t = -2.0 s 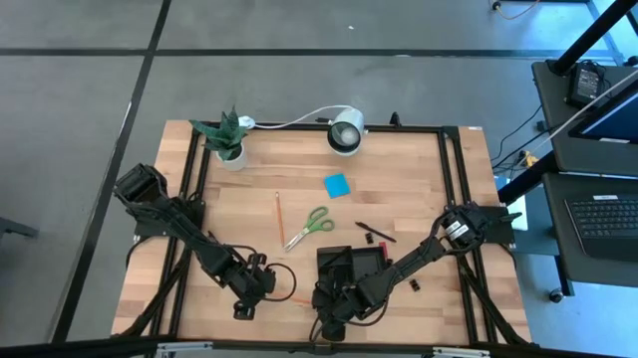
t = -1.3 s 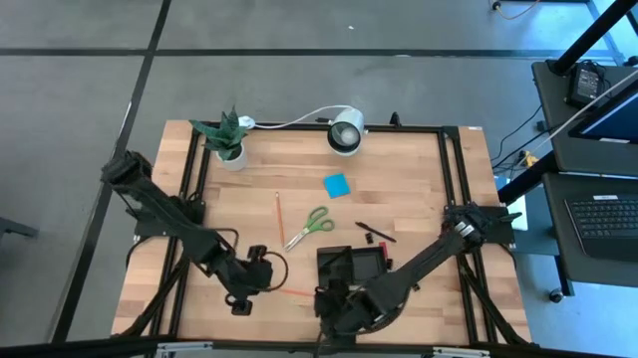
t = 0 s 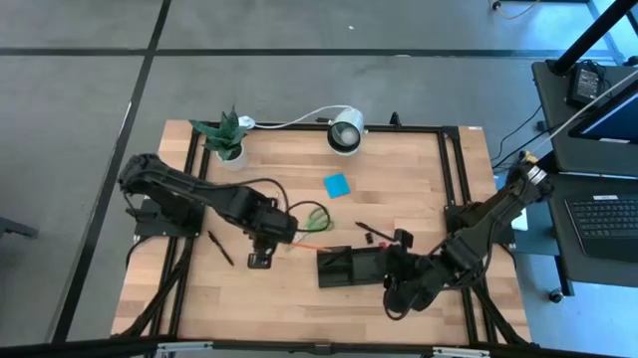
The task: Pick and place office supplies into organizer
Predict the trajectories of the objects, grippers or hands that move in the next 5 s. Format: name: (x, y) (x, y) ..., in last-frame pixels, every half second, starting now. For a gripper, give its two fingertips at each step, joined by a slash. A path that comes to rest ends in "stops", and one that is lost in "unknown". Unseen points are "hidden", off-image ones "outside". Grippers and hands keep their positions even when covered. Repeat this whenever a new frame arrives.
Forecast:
orange pencil: (303, 246) (314, 250) (322, 254) (326, 253) (324, 252) (324, 253) (325, 255) (328, 259) (331, 262) (329, 256) (330, 251)
robot's left gripper: (273, 241)/(273, 242) (287, 248)/(287, 249) (291, 247)/(291, 249) (294, 246)/(294, 248) (289, 243)/(289, 244) (288, 242)/(287, 243) (285, 242)/(285, 243) (289, 243)/(289, 244) (295, 246)/(295, 247) (294, 243)/(293, 243) (294, 240)/(294, 241)

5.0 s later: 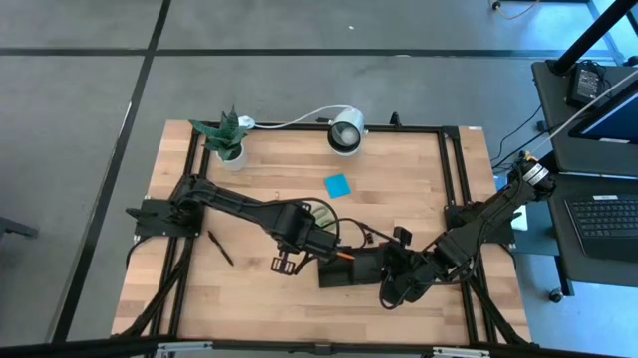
robot's left gripper: (294, 240)/(294, 241) (294, 240)/(294, 241) (294, 240)/(294, 241) (290, 239)/(290, 240) (290, 238)/(290, 240) (290, 239)/(289, 241) (289, 243)/(288, 245) (290, 247)/(290, 249) (293, 250)/(291, 255) (293, 243)/(291, 250) (297, 236)/(295, 243)
robot's right gripper: (371, 270)/(374, 258) (371, 270)/(374, 258) (371, 270)/(374, 258) (371, 270)/(374, 258) (372, 270)/(374, 257) (372, 270)/(374, 257) (372, 270)/(375, 257) (373, 269)/(375, 257) (373, 269)/(375, 257) (378, 273)/(381, 261) (407, 283)/(415, 275)

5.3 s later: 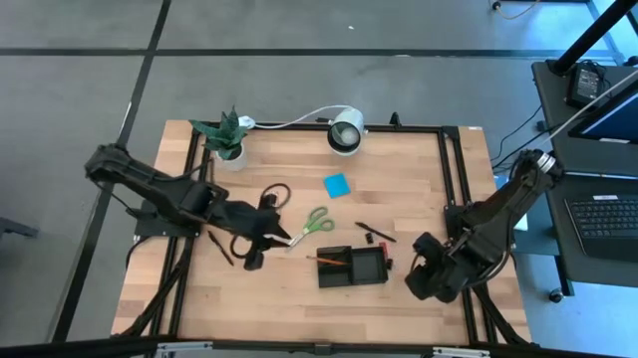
robot's left gripper: (291, 239)/(290, 245) (285, 237)/(284, 242) (283, 228)/(283, 233) (283, 222)/(283, 227) stops
robot's right gripper: (415, 277)/(423, 270) (412, 281)/(418, 276) (416, 282)/(423, 277) (419, 285)/(426, 280) (416, 285)/(423, 280) (416, 287)/(420, 283) (417, 286)/(417, 286) (381, 279)/(381, 279) (340, 266)/(340, 266) (347, 271)/(347, 271) (344, 281)/(344, 281)

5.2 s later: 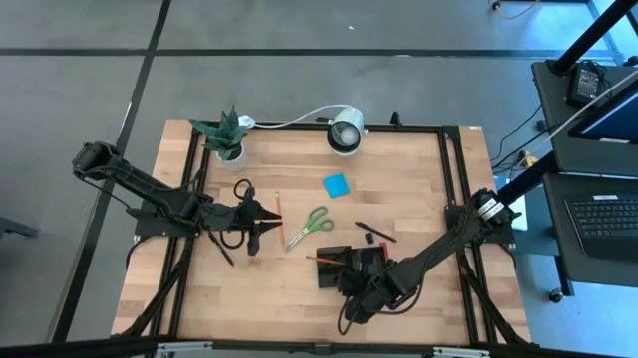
robot's right gripper: (342, 283)/(342, 282) (341, 280)/(341, 280) (340, 280)/(340, 279) (340, 282)/(341, 280) (336, 278)/(338, 271) (334, 276)/(336, 267) (390, 273)/(396, 267) (396, 264)/(402, 262) (393, 265)/(399, 264) stops

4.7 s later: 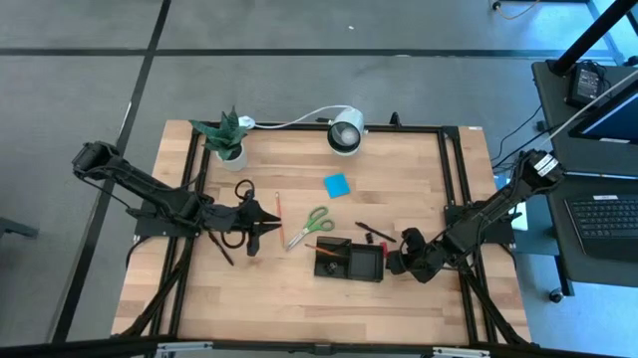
robot's right gripper: (390, 266)/(396, 265) (392, 266)/(393, 266) (392, 266)/(392, 266) (405, 258)/(405, 258) (374, 254)/(374, 254) (346, 265)/(346, 265) (342, 268)/(342, 268) (332, 272)/(332, 272) stops

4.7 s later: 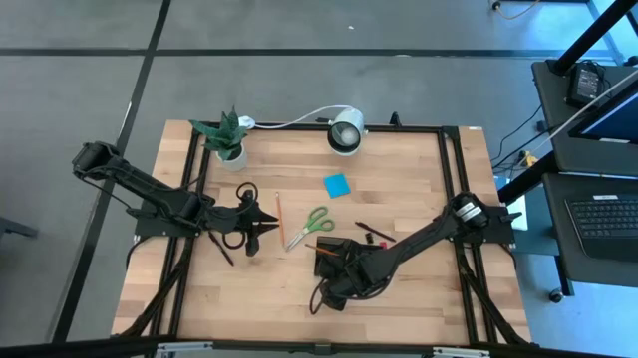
robot's right gripper: (331, 271)/(331, 271) (329, 274)/(329, 273) (328, 275)/(329, 273) (332, 265)/(333, 261) (384, 226)/(394, 215) (395, 225)/(405, 217) (372, 237)/(380, 233) (372, 235)/(378, 234) (367, 237)/(373, 235) stops

